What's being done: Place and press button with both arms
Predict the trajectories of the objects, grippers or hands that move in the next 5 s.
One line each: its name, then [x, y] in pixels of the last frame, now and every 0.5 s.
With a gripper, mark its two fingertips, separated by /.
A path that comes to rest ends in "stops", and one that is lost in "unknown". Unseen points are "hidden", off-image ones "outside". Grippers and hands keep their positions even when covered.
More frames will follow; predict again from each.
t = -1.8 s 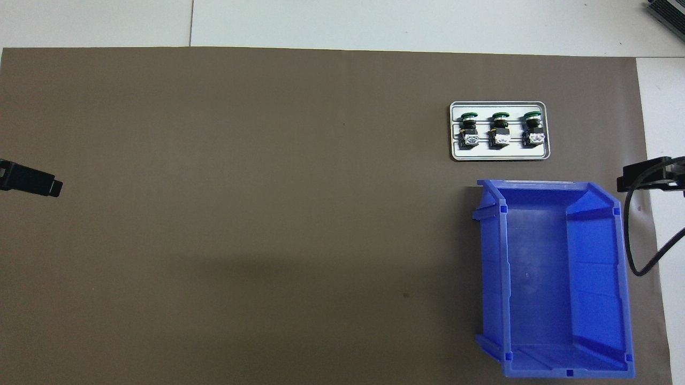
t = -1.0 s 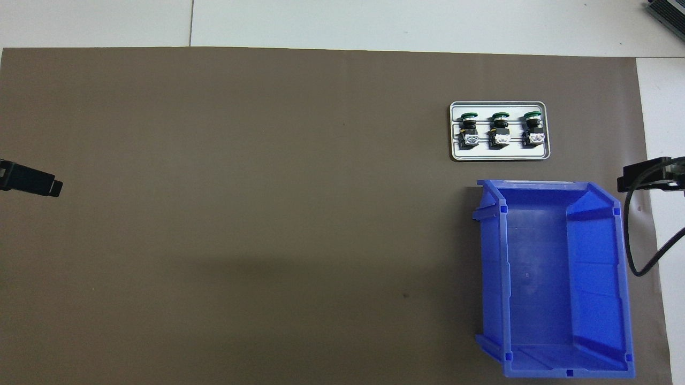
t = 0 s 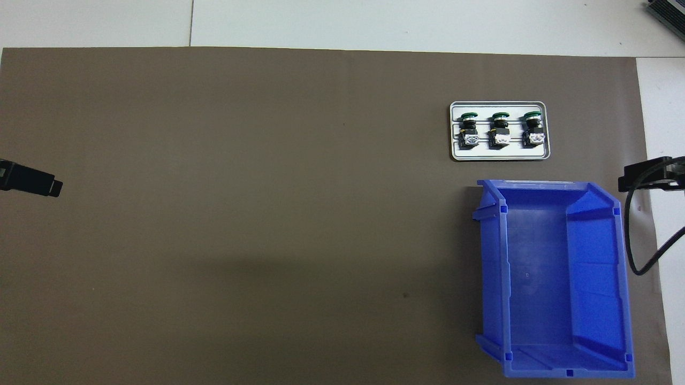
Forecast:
green-capped push button: [500, 130] [500, 130] [500, 130] [500, 130] [500, 130] [500, 130] [500, 130] [506, 123] [513, 112] [521, 102] [493, 97]
robot's right gripper: outside/[624, 185] [654, 159]/[597, 154] [576, 125]/[532, 123] [540, 126]/[501, 124] [524, 130]/[488, 127] [520, 132]/[485, 129] [517, 134]/[485, 132] [512, 134]/[488, 133] [508, 132]/[492, 131] [528, 108]/[511, 106] [489, 109]/[472, 98]

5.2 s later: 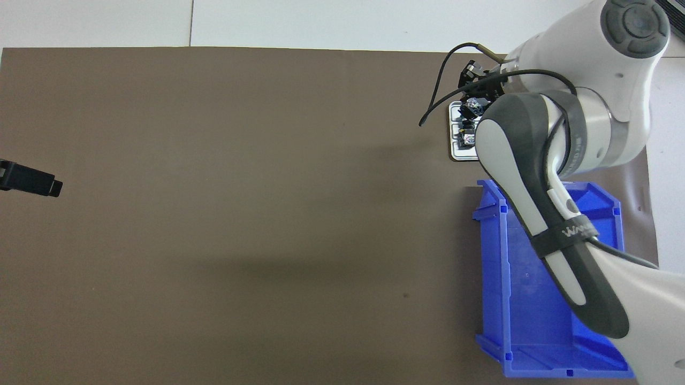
green-capped push button: [477, 96] hidden hidden hidden [296, 191] [300, 200] hidden [300, 203] stops
robot's left gripper: [51, 188]/outside [51, 188]/outside [51, 188]/outside [51, 188]/outside [51, 188]/outside [51, 188]/outside [60, 188]/outside [92, 169]/[35, 148] [161, 160]/[112, 129] [227, 169]/[194, 129] [260, 191]/[244, 148]
robot's right gripper: [462, 115]/[448, 100] [379, 148]/[372, 129] [326, 181]/[325, 162] [301, 194]/[301, 177] [293, 206]/[292, 190] [297, 209]/[296, 193] [301, 215]/[295, 178] [338, 175]/[320, 135] [422, 142]/[391, 109] [510, 125]/[468, 100] [592, 134]/[541, 113]

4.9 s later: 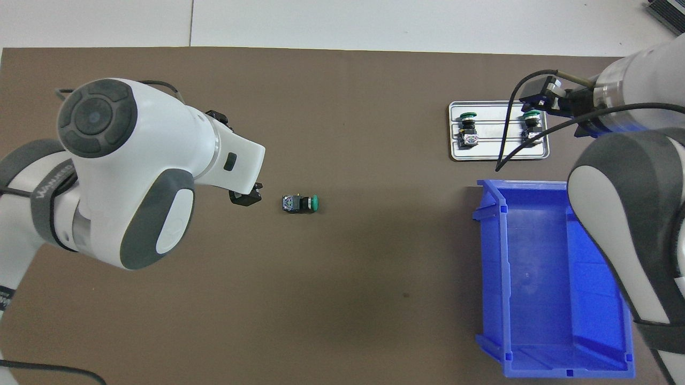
green-capped push button: [300, 203] [300, 203] [300, 203] hidden hidden hidden hidden hidden hidden [290, 190] [275, 184]
robot's left gripper: [253, 182]/[233, 138] [275, 212]/[266, 169] [298, 217]/[291, 178] [317, 209]/[309, 173] [320, 218]/[314, 185] [321, 217]/[315, 189] [318, 207]/[315, 192] [304, 201]/[299, 185] [307, 197]/[298, 183] [304, 191]/[296, 178] [284, 187]/[276, 173]
robot's right gripper: [576, 129]/[527, 107] [660, 160]/[600, 145] outside/[636, 179] outside/[626, 186] outside/[623, 187] outside/[624, 180] stops

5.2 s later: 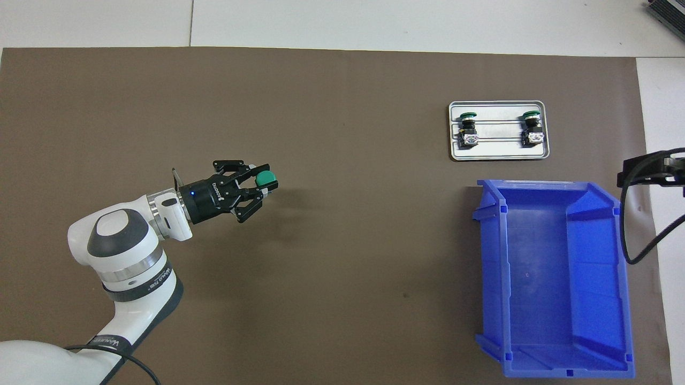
green-capped push button: [265, 180] [277, 180] [274, 192] [271, 199] stops
robot's left gripper: [274, 180]/[267, 166] [285, 180]/[277, 166] [281, 192]/[273, 178] [279, 198]/[271, 184] [279, 203]/[265, 181] [275, 197]/[260, 172] [265, 175]/[250, 152] [248, 169]/[233, 147] [225, 164]/[207, 135] [192, 168]/[174, 130] [163, 163]/[131, 131]
robot's right gripper: [684, 190]/[623, 181] [673, 187]/[611, 180] [668, 186]/[606, 179] [674, 186]/[612, 179] [674, 186]/[612, 179] [674, 186]/[613, 179] [681, 187]/[619, 178] [676, 186]/[614, 179] stops

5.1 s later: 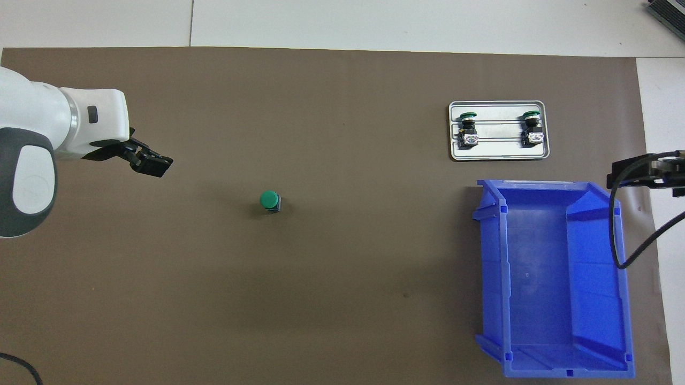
robot's left gripper: [166, 161]/[129, 133] [200, 165]/[175, 156] [227, 173]/[227, 173] [246, 179]/[246, 179] [260, 183]/[260, 183] [264, 191]/[264, 191] [268, 195]/[267, 195] [268, 196]/[267, 196] [268, 196]/[268, 196] [268, 195]/[268, 195] [252, 180]/[251, 180]

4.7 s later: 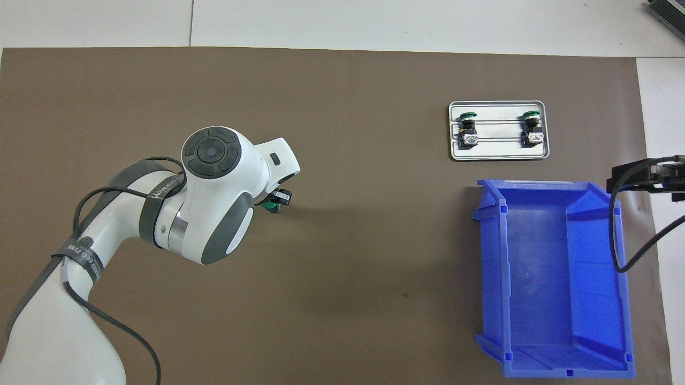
robot's left gripper: [266, 194]/[266, 194] [230, 170]/[230, 170] [148, 161]/[124, 156] [81, 176]/[24, 165] [46, 182]/outside [54, 192]/outside [57, 196]/outside stops
robot's right gripper: [673, 194]/[612, 187] [672, 194]/[611, 186] [651, 190]/[590, 186] [599, 177]/[541, 175] [516, 174]/[461, 171] [425, 174]/[373, 169] [337, 180]/[289, 178] [286, 196]/[244, 196] [285, 187]/[244, 188] [293, 197]/[254, 198] [289, 197]/[257, 199]

